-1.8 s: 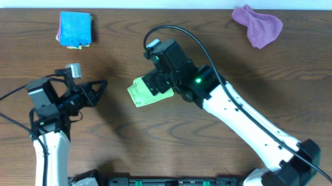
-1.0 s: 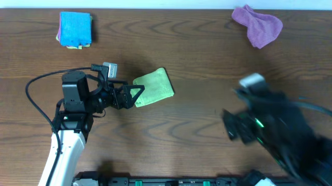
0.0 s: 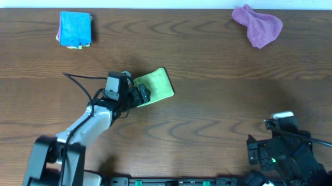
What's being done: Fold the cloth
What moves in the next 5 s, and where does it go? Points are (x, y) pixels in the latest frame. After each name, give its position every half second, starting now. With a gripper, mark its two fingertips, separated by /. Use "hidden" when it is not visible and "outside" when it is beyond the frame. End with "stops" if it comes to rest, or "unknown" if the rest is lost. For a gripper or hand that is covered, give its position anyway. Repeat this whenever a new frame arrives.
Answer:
folded green cloth: (152, 87) (154, 86) (156, 84) (125, 28) (77, 7) (69, 20) (70, 25) (71, 28) (72, 31) (74, 35) (74, 35)
robot's left gripper: (132, 101)/(150, 93) (135, 100)/(152, 92) (150, 92)/(150, 92) (131, 31)/(131, 30) (68, 3)/(68, 2) (75, 19)/(75, 18) (71, 28)/(76, 19) (73, 32)/(83, 17) (64, 35)/(75, 18) (64, 50)/(76, 32) (68, 50)/(82, 34)
robot's right gripper: (250, 136)/(286, 131) (249, 132)/(286, 127) (249, 132)/(286, 127) (249, 132)/(286, 128) (248, 131)/(286, 126) (248, 130)/(286, 127) (245, 128)/(282, 125) (244, 127)/(280, 124) stops

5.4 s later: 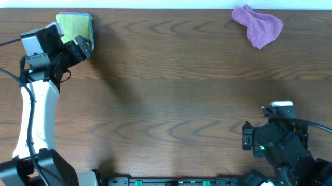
robot's left gripper: (70, 52)/(91, 42) (76, 46)/(94, 37) (73, 41)/(91, 32) (71, 43)/(90, 34) (72, 46)/(91, 37) (75, 30)/(78, 29) (77, 23)/(77, 23) (77, 23)/(77, 23) (72, 24)/(72, 23) (71, 27)/(72, 26) (68, 24)/(69, 24)

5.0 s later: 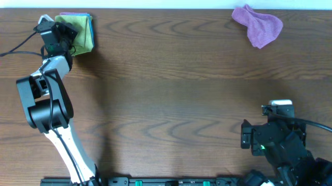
robot's left gripper: (68, 24)/(69, 24) (62, 14)/(62, 14) (67, 14)/(67, 13) (68, 25)/(68, 25) (67, 13)/(67, 13) outside outside outside outside (18, 21)/(57, 17) (23, 104)/(66, 98)

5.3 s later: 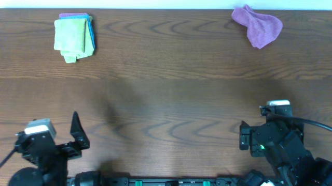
robot's left gripper: (38, 118)/(76, 112) (66, 111)/(94, 106) (74, 110)/(100, 106) (66, 111)/(93, 104) (67, 110)/(94, 104) stops
robot's right gripper: (243, 123)/(280, 121) (243, 123)/(280, 121) (243, 123)/(280, 121) (243, 123)/(280, 121) (243, 123)/(280, 121) (243, 123)/(280, 121) (243, 123)/(280, 121) (264, 102)/(296, 115) (253, 109)/(277, 122) stops

